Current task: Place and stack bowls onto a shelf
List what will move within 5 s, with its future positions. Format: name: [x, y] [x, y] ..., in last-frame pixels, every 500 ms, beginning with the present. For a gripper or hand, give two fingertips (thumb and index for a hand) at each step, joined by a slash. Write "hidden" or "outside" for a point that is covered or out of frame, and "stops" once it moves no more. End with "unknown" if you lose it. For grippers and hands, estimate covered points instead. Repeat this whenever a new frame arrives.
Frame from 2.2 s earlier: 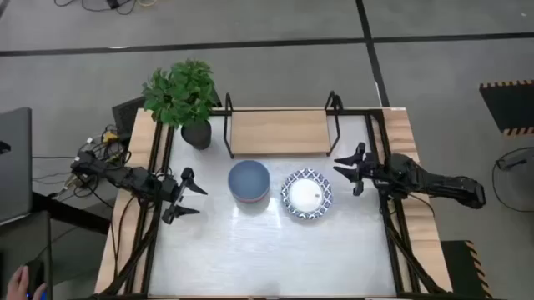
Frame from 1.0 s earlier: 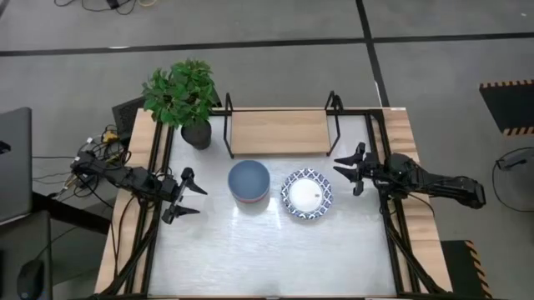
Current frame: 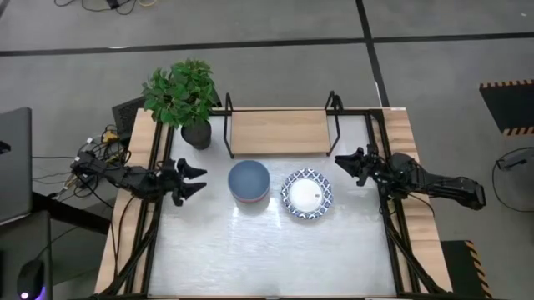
robot's left gripper: [206, 172]/[206, 183] [203, 164]/[204, 175] [196, 157]/[193, 168] [185, 148]/[187, 157] [185, 148]/[188, 157] [188, 152]/[191, 160] stops
robot's right gripper: [335, 160]/[335, 157] [349, 147]/[347, 144] [345, 134]/[345, 130] [310, 158]/[314, 153] [329, 185]/[335, 181] [327, 194]/[339, 189] [327, 195]/[337, 192] [328, 194]/[335, 192] [329, 193]/[335, 191] [328, 196]/[337, 193] [329, 199]/[336, 197]

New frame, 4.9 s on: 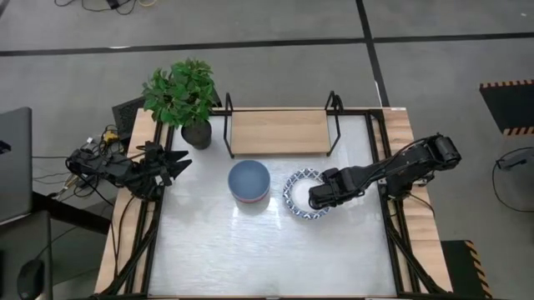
blue-patterned white paper bowl: [308, 193] [314, 194] [313, 195] [311, 193] [312, 194] [312, 194] [310, 194] [308, 193] [310, 152] [297, 104] [272, 103]
robot's right gripper: [328, 199]/[336, 196] [337, 196]/[341, 194] [335, 194]/[340, 192] [329, 182]/[334, 180] [332, 175]/[333, 174] [325, 191]/[339, 187] [330, 191]/[332, 190] [329, 188]/[329, 188] [332, 149]/[332, 149] [317, 107]/[317, 107] [291, 107]/[291, 107]

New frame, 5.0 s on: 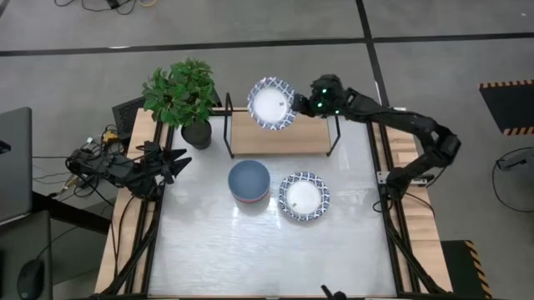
blue-patterned white paper bowl: [272, 103] [275, 120] [293, 117] [302, 117] [301, 119] [296, 121] [290, 125] [284, 128] stops
robot's right gripper: [291, 107]/[291, 107] [293, 119]/[293, 119] [311, 122]/[311, 122] [319, 125]/[320, 125] [313, 128]/[320, 128] [303, 138]/[312, 138] [303, 146]/[311, 145] [293, 131]/[301, 133] [293, 145]/[301, 146] [281, 161]/[284, 162] [266, 93]/[271, 84]

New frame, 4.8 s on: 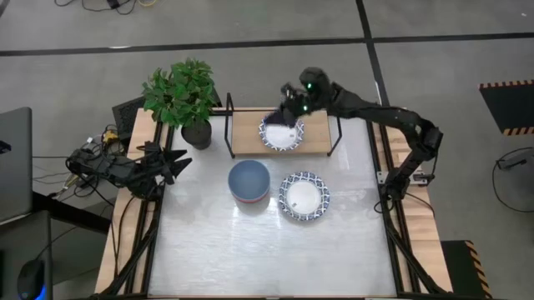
blue-patterned white paper bowl: [281, 131] [281, 131] [281, 131] [280, 133] [279, 134] [279, 134] [279, 134] [280, 134] [282, 130] [292, 126] [302, 127]
hand on the right: outside [312, 297]/[325, 283] [312, 292]/[327, 269] [310, 292]/[328, 269] [311, 294]/[327, 271] [312, 296]/[326, 275] [311, 297]/[325, 275] [312, 297]/[325, 276] [315, 297]/[328, 277] [320, 297]/[336, 277] [324, 297]/[343, 272]
robot's right gripper: [263, 121]/[264, 117] [279, 83]/[285, 75] [281, 98]/[285, 89] [287, 112]/[291, 105] [288, 107]/[292, 99] [286, 114]/[290, 106] [286, 114]/[290, 106] [288, 118]/[292, 110] [290, 119]/[292, 115] [305, 112]/[305, 112] [314, 111]/[314, 110]

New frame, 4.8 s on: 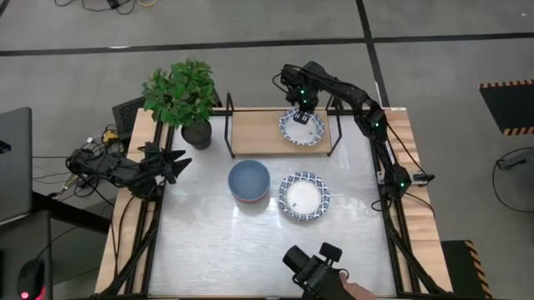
hand on the right: [324, 297]/[342, 274] [324, 296]/[343, 268] [325, 296]/[344, 262] outside outside outside outside outside outside outside outside
robot's right gripper: [311, 113]/[311, 113] [314, 111]/[314, 109] [311, 112]/[315, 103] [295, 119]/[300, 109] [296, 170]/[297, 159] [305, 173]/[307, 163] [301, 174]/[303, 164] [300, 182]/[301, 173] [299, 179]/[301, 170] [301, 181]/[302, 172] [303, 185]/[304, 177]

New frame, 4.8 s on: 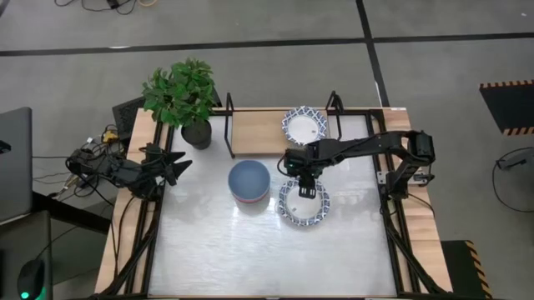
blue-patterned white paper bowl: [304, 202] [304, 203] [304, 204] [304, 204] [304, 204] [303, 202] [302, 200] [299, 168] [295, 129] [297, 121] [302, 122]
robot's right gripper: [302, 185]/[303, 175] [303, 179]/[303, 176] [300, 180]/[301, 174] [301, 184]/[302, 175] [300, 185]/[301, 177] [301, 182]/[301, 181] [305, 178]/[305, 178] [309, 162]/[309, 162] [311, 119]/[311, 119] [320, 102]/[320, 102] [320, 111]/[320, 111]

